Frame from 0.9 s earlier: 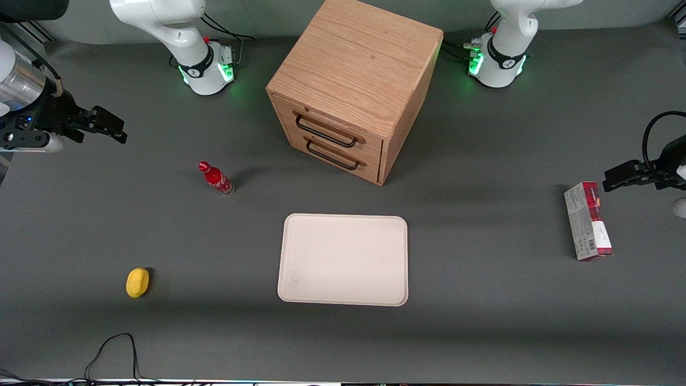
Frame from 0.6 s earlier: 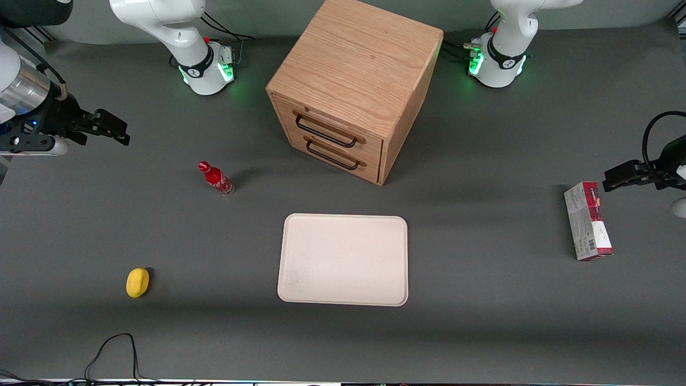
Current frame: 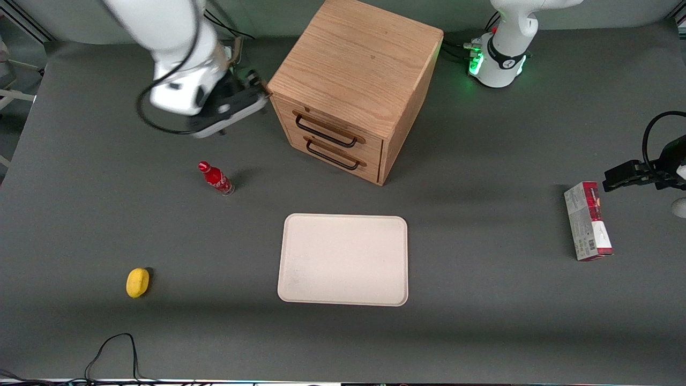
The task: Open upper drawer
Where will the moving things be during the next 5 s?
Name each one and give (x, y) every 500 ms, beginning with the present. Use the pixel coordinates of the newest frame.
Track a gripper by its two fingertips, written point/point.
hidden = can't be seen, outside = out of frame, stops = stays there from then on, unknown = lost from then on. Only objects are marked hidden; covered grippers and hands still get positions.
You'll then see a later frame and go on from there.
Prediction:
upper wooden drawer with black handle: (347, 94) (347, 94) (347, 94) (347, 94) (344, 100) (329, 127) (314, 153) (307, 167) stops
gripper: (225, 130)/(263, 110) (283, 132)/(304, 101) (309, 153)/(326, 122) (309, 159)/(325, 129) (309, 169)/(324, 140) (284, 199)/(297, 168) (256, 231)/(273, 201) (239, 246)/(259, 214) (162, 222)/(198, 199) (107, 147)/(146, 142) (94, 135)/(135, 131)

